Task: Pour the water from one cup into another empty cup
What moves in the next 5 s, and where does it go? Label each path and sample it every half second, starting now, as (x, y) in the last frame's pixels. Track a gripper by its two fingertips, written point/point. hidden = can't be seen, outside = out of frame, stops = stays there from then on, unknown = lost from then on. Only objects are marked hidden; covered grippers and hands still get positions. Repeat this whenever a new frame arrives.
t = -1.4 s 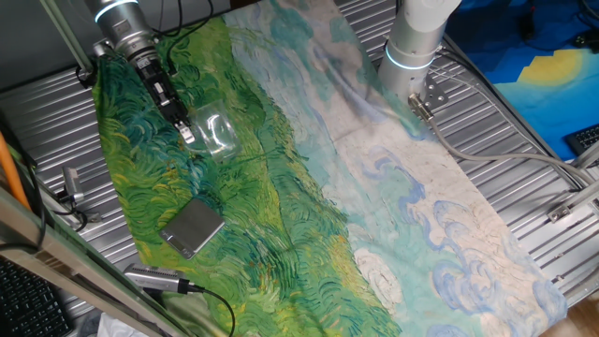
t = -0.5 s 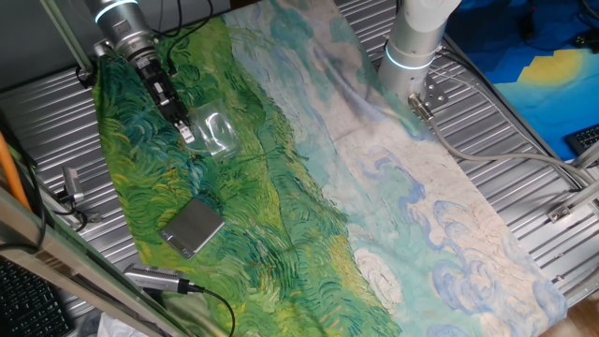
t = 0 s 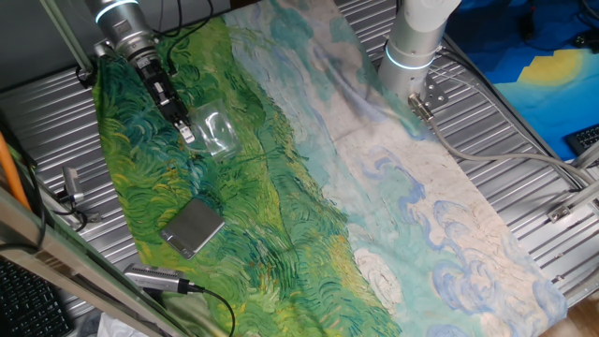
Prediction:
clear plastic cup with handle: (214, 132) (214, 132) (214, 132) (215, 132) (217, 132) (223, 134) (229, 138) (235, 142) (239, 147) (234, 140) (229, 135)
gripper: (193, 141)/(194, 141) (193, 141)/(194, 141) (193, 141)/(194, 141) (194, 141)/(194, 140) (195, 140)/(195, 138) (202, 144)/(201, 141) (209, 149)/(208, 145) (214, 154)/(213, 150) (217, 158)/(216, 154) (215, 154)/(214, 149) (211, 150)/(209, 145)

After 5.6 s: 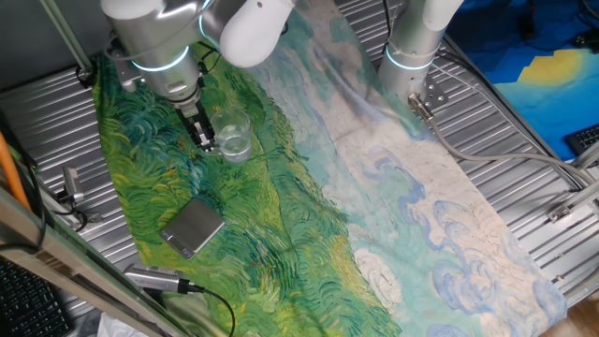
clear plastic cup with handle: (230, 135) (230, 135) (231, 135) (231, 135) (231, 134) (231, 134) (234, 143) (234, 149) stops
gripper: (211, 149)/(209, 145) (211, 149)/(210, 145) (211, 149)/(210, 144) (211, 149)/(209, 145) (211, 149)/(209, 145) (212, 149)/(209, 144) (214, 156)/(212, 152) (214, 163)/(212, 158) stops

